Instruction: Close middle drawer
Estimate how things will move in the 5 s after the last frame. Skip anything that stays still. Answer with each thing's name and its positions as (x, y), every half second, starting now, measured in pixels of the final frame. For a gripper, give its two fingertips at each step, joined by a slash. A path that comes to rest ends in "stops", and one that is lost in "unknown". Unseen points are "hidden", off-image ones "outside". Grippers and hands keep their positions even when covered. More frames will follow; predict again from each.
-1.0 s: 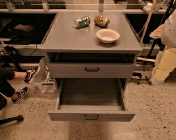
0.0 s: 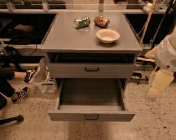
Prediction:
gray drawer with black handle: (92, 99) (92, 99) (92, 99) (92, 99) (92, 99) (92, 99) (92, 99) (92, 99) (92, 99) (92, 97) (91, 91)
robot gripper with yellow fingers: (145, 55)/(150, 100) (142, 68)/(144, 111) (138, 80)/(139, 122) (134, 95)/(135, 132) (131, 115)/(133, 139) (128, 119)/(130, 139) (125, 123)/(127, 139) (121, 125)/(124, 139) (116, 124)/(119, 139) (105, 117)/(108, 138) (99, 103)/(98, 126)

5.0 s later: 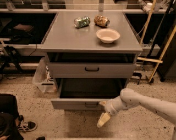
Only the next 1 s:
gray drawer with black handle: (91, 91) (92, 82) (92, 80)
robot gripper with yellow fingers: (99, 103)/(98, 126) (97, 94)/(93, 116) (99, 95)/(95, 115)

